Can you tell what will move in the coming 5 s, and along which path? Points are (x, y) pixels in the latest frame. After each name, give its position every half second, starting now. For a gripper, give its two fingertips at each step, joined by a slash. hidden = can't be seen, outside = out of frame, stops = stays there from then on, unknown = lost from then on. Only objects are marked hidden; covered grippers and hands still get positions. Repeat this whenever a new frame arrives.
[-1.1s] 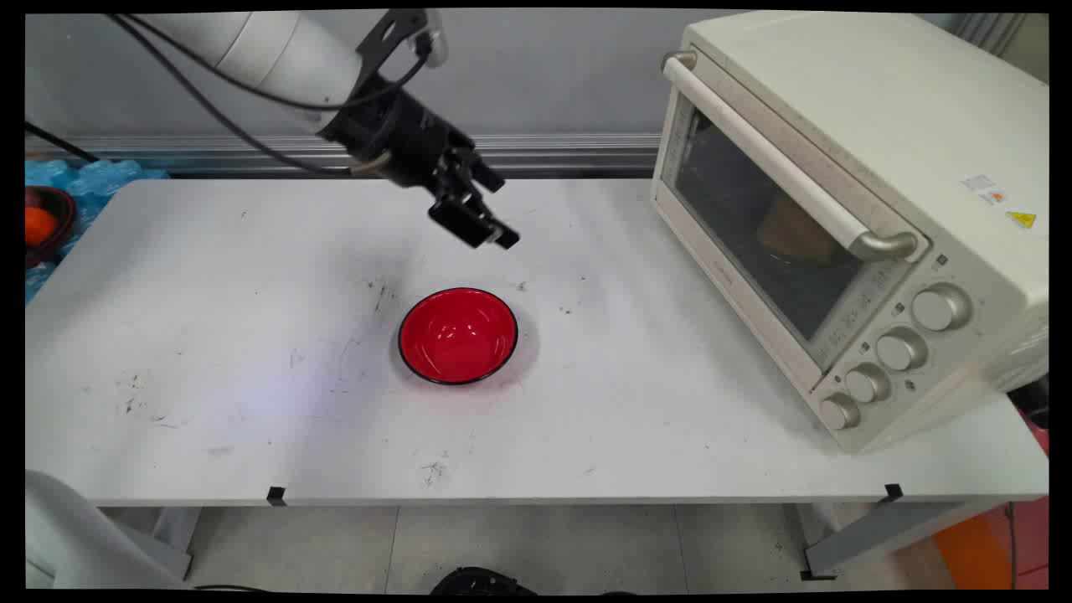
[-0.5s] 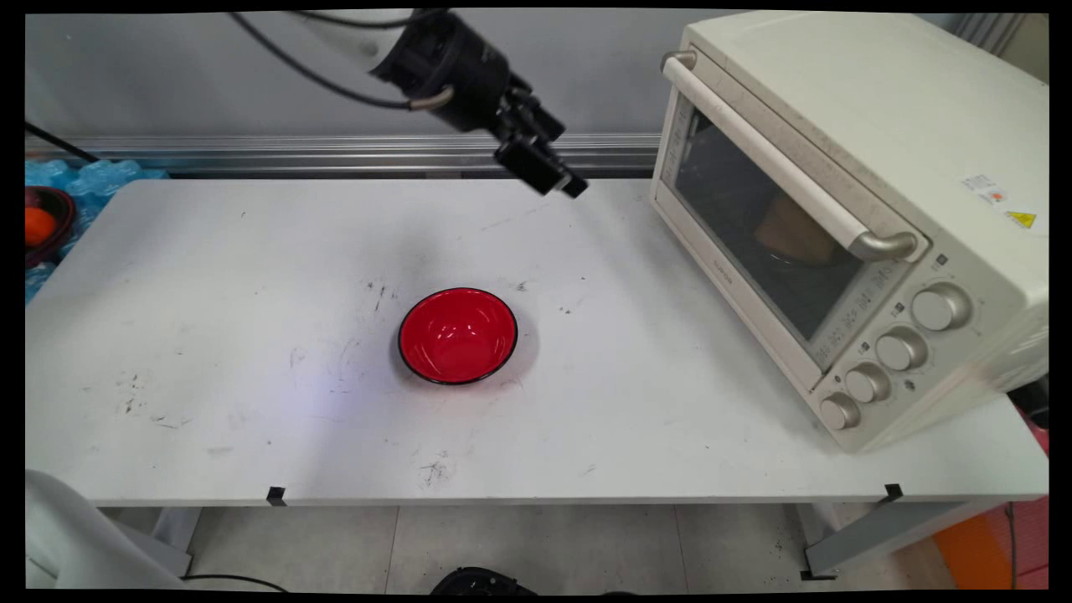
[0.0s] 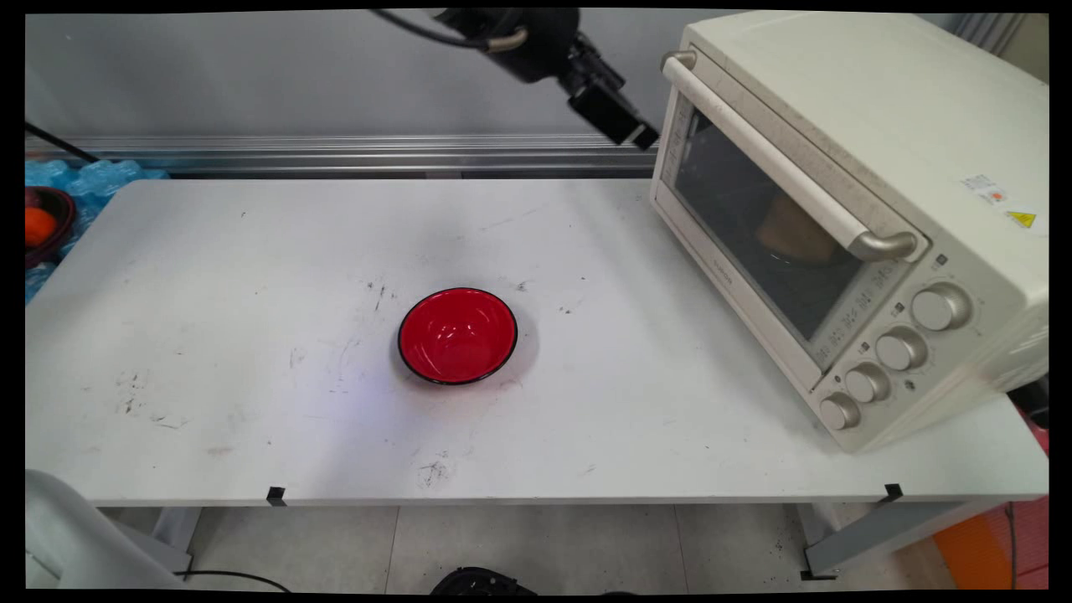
cream toaster oven door with glass window: (766, 211) (766, 211) (766, 211) (766, 211) (766, 211) (765, 211) (762, 213) (754, 218) (744, 224) (731, 233) (720, 240)
black robot gripper: (650, 141)/(620, 87) (707, 108)/(673, 58) (746, 86)/(714, 42) (761, 74)/(735, 40) (757, 85)/(732, 54) (753, 113)/(726, 79) (750, 124)/(724, 90) (731, 137)/(706, 103) (710, 153)/(687, 120) (687, 178)/(665, 144) (672, 194)/(650, 161)

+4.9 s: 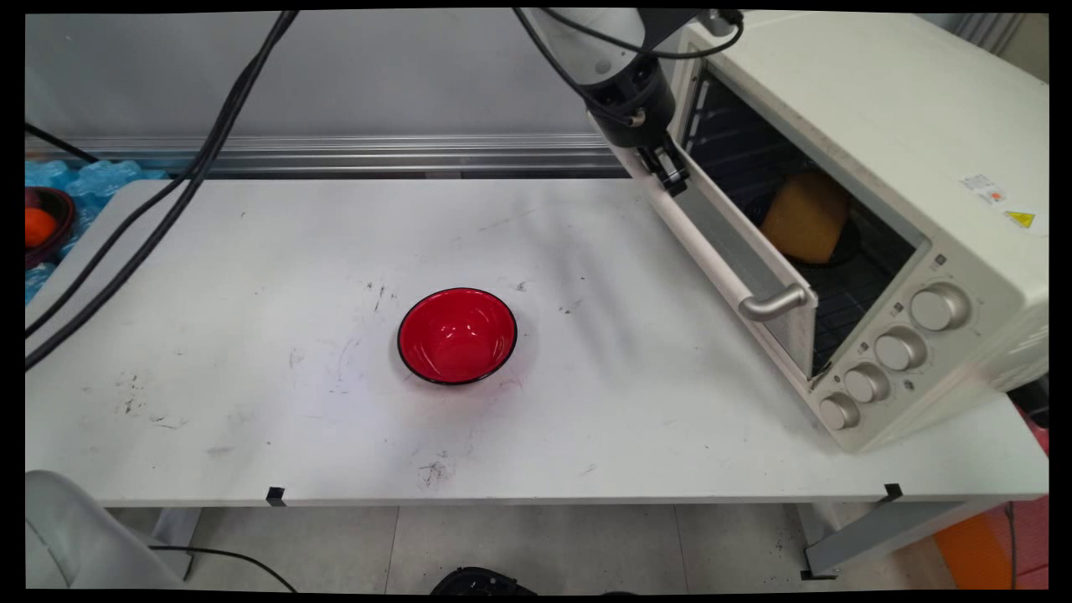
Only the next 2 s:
cream toaster oven door with glass window: (724, 238) (712, 246) (702, 255) (693, 264) (680, 273)
black robot gripper: (677, 189)/(655, 156) (661, 207)/(639, 174) (650, 223)/(628, 188) (635, 237)/(613, 202) (615, 253)/(595, 218)

